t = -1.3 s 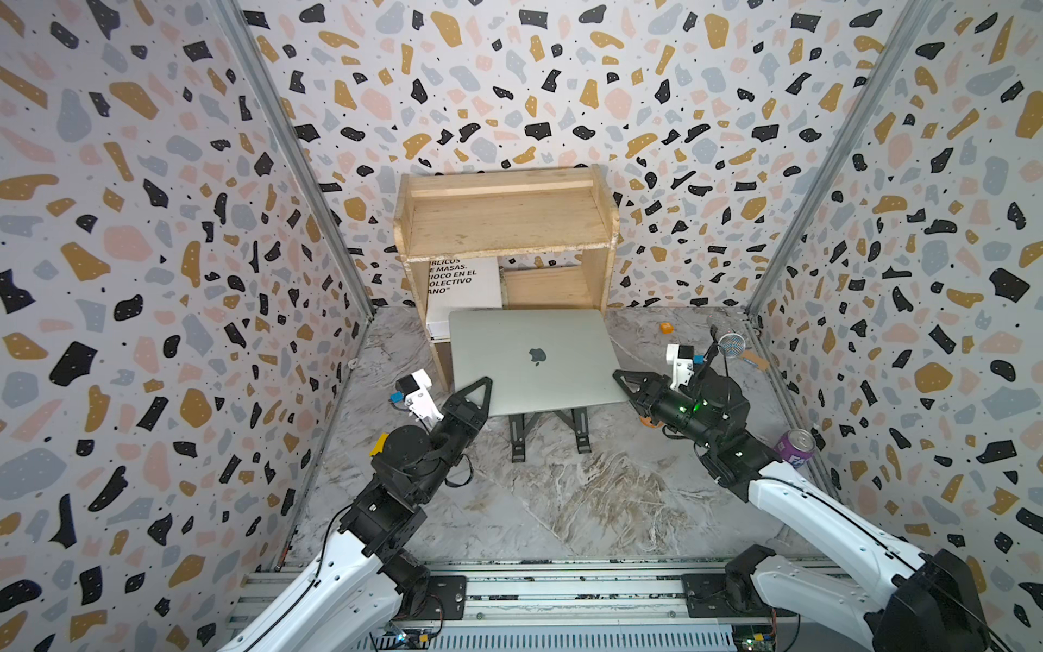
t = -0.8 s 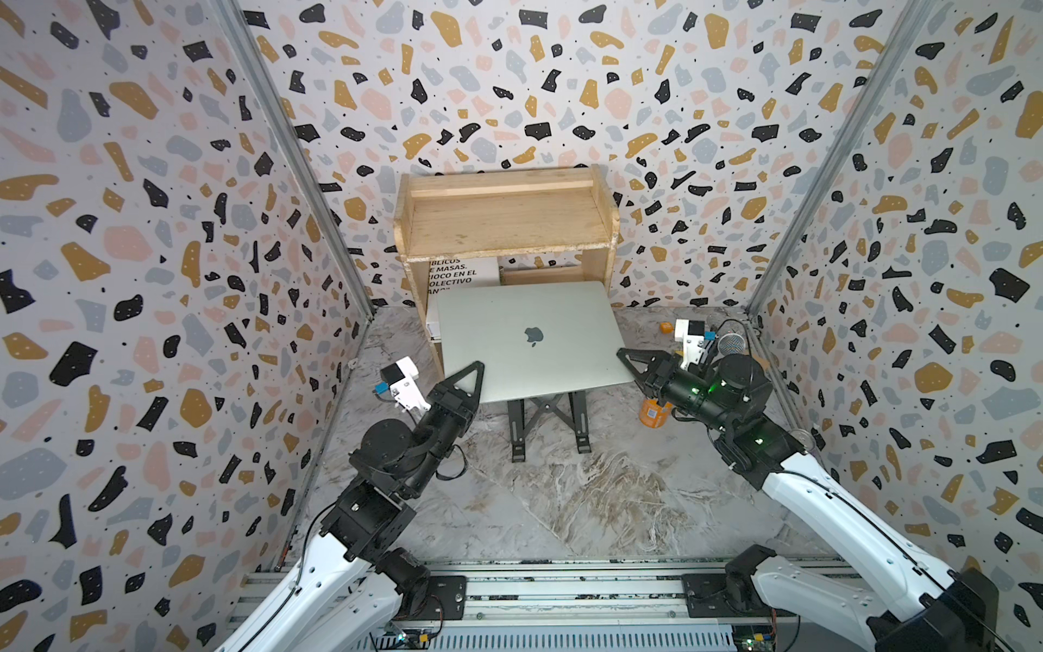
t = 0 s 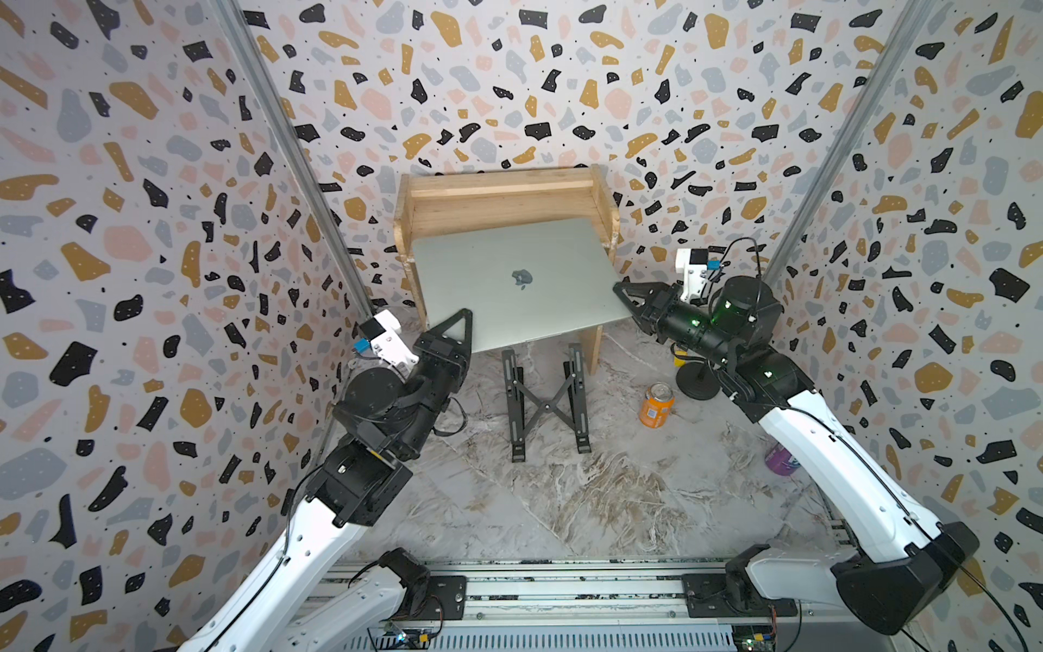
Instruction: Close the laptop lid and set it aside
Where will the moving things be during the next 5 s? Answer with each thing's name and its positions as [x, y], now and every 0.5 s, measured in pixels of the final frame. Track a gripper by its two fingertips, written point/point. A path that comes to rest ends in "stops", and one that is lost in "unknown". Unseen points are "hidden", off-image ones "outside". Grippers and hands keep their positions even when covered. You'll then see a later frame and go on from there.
silver laptop: [521, 280] [520, 263] [520, 250] [524, 237] [523, 232] [522, 229] [521, 228] [519, 225] stops
left gripper: [469, 311]/[468, 323] [472, 288]/[471, 298] [473, 272]/[472, 282] [479, 258]/[477, 268] [477, 252]/[477, 262] [473, 246]/[473, 257] [467, 245]/[469, 267] [456, 264]/[458, 301] [441, 310]/[445, 346] [447, 347]/[445, 386] [448, 346]/[451, 380]
right gripper: [614, 285]/[618, 293] [606, 265]/[609, 272] [599, 251]/[600, 257] [589, 252]/[590, 257] [583, 257]/[584, 262] [546, 273]/[548, 278] [530, 271]/[532, 275] [521, 267]/[523, 272] [513, 257]/[517, 264] [513, 256]/[517, 262] [553, 286]/[557, 294]

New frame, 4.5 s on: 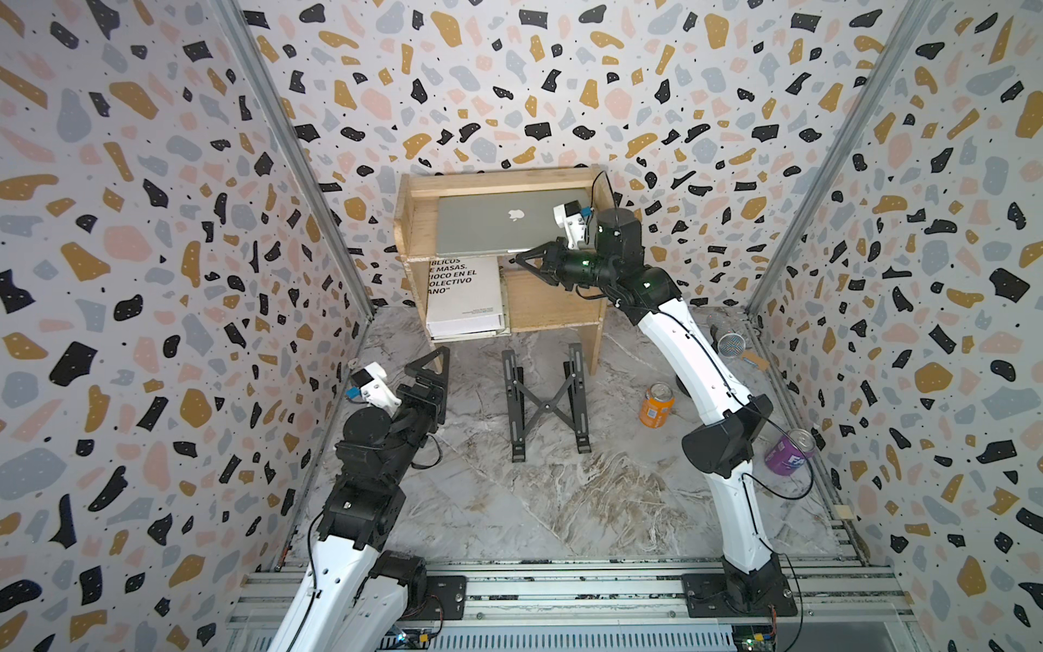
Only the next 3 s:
left gripper: [447, 347]/[445, 386] [448, 346]/[451, 380] [437, 347]/[448, 380] [436, 392]/[439, 416] [455, 405]/[398, 411] stops
right gripper: [513, 256]/[517, 262] [553, 286]/[557, 294] [611, 345]/[620, 369] [686, 385]/[694, 404] [698, 408]/[744, 405] stops

